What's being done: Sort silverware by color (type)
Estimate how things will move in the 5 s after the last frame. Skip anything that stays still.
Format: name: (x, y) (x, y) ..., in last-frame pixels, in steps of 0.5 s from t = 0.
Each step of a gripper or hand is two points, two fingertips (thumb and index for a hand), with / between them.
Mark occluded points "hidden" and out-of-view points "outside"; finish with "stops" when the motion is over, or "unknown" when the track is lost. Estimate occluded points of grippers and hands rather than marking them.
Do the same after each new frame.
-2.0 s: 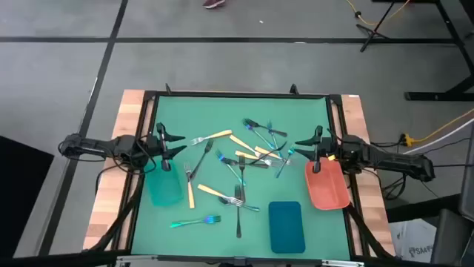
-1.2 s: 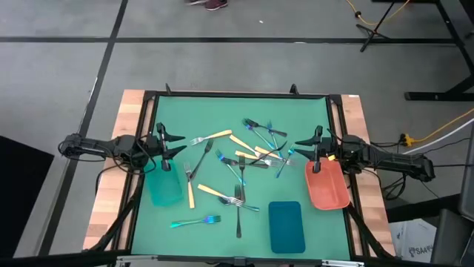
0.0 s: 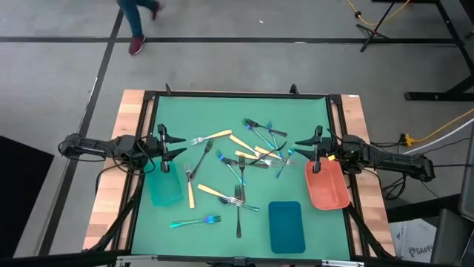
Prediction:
human hand: outside (84, 17)/(87, 22) (68, 28)/(72, 33) (45, 111)/(51, 116) outside outside outside outside outside outside outside
robot's right gripper: (295, 150)/(295, 144) (295, 149)/(295, 144) (297, 144)/(297, 138) (303, 139)/(303, 129) (286, 140)/(288, 129) (269, 148)/(270, 137) (269, 157)/(269, 147) (270, 156)/(270, 146) (274, 156)/(274, 146) stops

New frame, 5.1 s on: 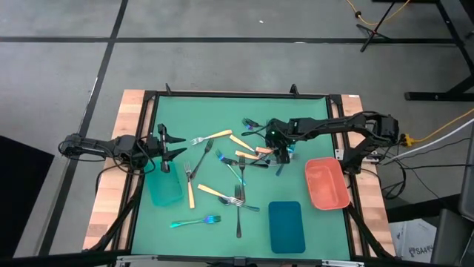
black fork: (269, 154) (269, 154) (269, 153) (268, 152) (267, 151) (266, 150) (265, 150) (265, 149) (289, 158) (307, 165) (314, 167)
robot's right gripper: (273, 153)/(273, 143) (269, 157)/(268, 147) (269, 161)/(267, 151) (268, 156)/(267, 152) (268, 154)/(268, 153) (268, 152)/(268, 152) (267, 148)/(267, 148) (269, 160)/(269, 160) (288, 163)/(288, 163) (306, 165)/(306, 165) (315, 169)/(315, 169)

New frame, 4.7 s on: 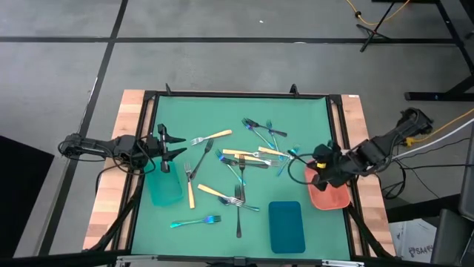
black fork: (310, 165) (317, 168) (319, 175) (319, 178) (320, 181) (321, 184) stops
robot's right gripper: (309, 166)/(309, 166) (318, 168)/(318, 168) (318, 176)/(318, 176) (318, 178)/(318, 178) (320, 182)/(320, 182) (321, 185)/(321, 185) (321, 185)/(322, 184) (321, 186)/(322, 184) (320, 188)/(322, 186) (322, 189)/(323, 187) (317, 189)/(319, 187)

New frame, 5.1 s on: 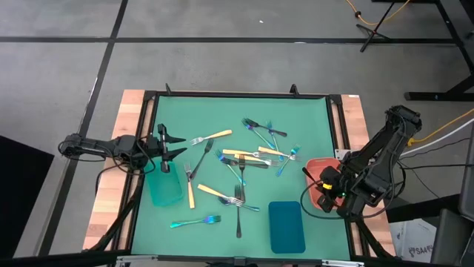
robot's right gripper: (316, 188)/(317, 186) (309, 182)/(310, 179) (303, 168)/(305, 166) (299, 159)/(300, 156) (295, 147)/(298, 142) (291, 153)/(291, 148) (290, 162)/(288, 156) stops

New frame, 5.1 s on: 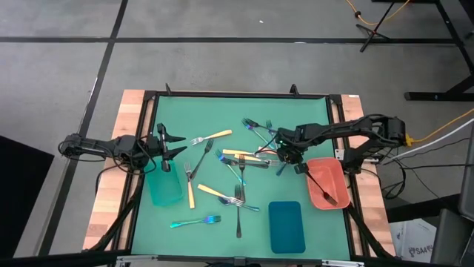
iridescent fork: (288, 160) (288, 159) (286, 157) (284, 154) (278, 151) (270, 166) (270, 186) (276, 207) (279, 222) (281, 223) (283, 225)
robot's right gripper: (289, 162)/(288, 159) (289, 160)/(289, 160) (286, 158)/(286, 158) (286, 156)/(286, 156) (278, 153)/(278, 153) (271, 168)/(271, 168) (271, 187)/(271, 187) (275, 208)/(275, 208) (278, 223)/(278, 223) (280, 229)/(280, 229) (281, 228)/(281, 228)

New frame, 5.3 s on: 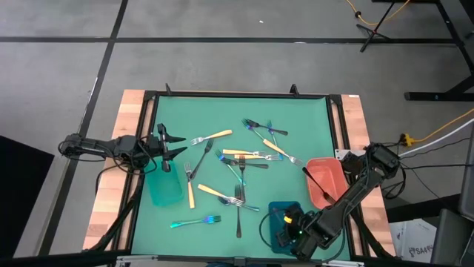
robot's left gripper: (186, 140)/(187, 147) (186, 140)/(187, 147) (186, 140)/(187, 147) (186, 140)/(187, 147) (186, 140)/(187, 147) (186, 140)/(187, 147) (184, 134)/(185, 141) (187, 128)/(189, 135) (205, 115)/(208, 122) (229, 111)/(231, 117) (230, 114)/(233, 119)
robot's right gripper: (285, 228)/(285, 228) (284, 227)/(284, 227) (285, 227)/(285, 227) (284, 227)/(286, 226) (285, 228)/(287, 227) (300, 208)/(302, 206) (294, 194)/(295, 192) (294, 182)/(296, 179) (301, 166)/(303, 163) (286, 166)/(287, 164) (274, 164)/(275, 161)

